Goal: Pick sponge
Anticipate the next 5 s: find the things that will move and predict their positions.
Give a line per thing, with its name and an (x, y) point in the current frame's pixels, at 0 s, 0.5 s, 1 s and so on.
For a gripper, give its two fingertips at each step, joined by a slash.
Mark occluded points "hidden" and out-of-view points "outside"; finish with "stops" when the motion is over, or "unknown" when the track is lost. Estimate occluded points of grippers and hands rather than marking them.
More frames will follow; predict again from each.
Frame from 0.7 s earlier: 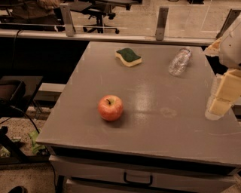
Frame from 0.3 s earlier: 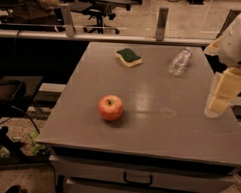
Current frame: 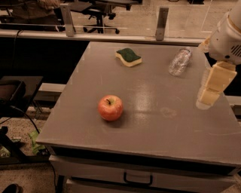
robot gripper: (202, 106)/(200, 48) (181, 92)/(185, 44) (166, 84)/(173, 44) (155, 80)/(163, 44) (147, 78)/(156, 45) (140, 76)/(149, 46) (134, 74)/(143, 46) (130, 72)/(138, 47) (125, 71)/(134, 48) (125, 70)/(132, 52) (125, 65)/(130, 52)

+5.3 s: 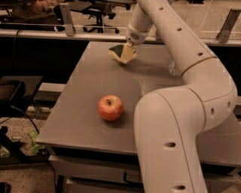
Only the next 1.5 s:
green and yellow sponge: (122, 54) (116, 52) (111, 50) (109, 49)
robot gripper: (124, 62)/(128, 50) (118, 61)/(123, 47) (115, 59)/(120, 46) (114, 58)/(119, 44)

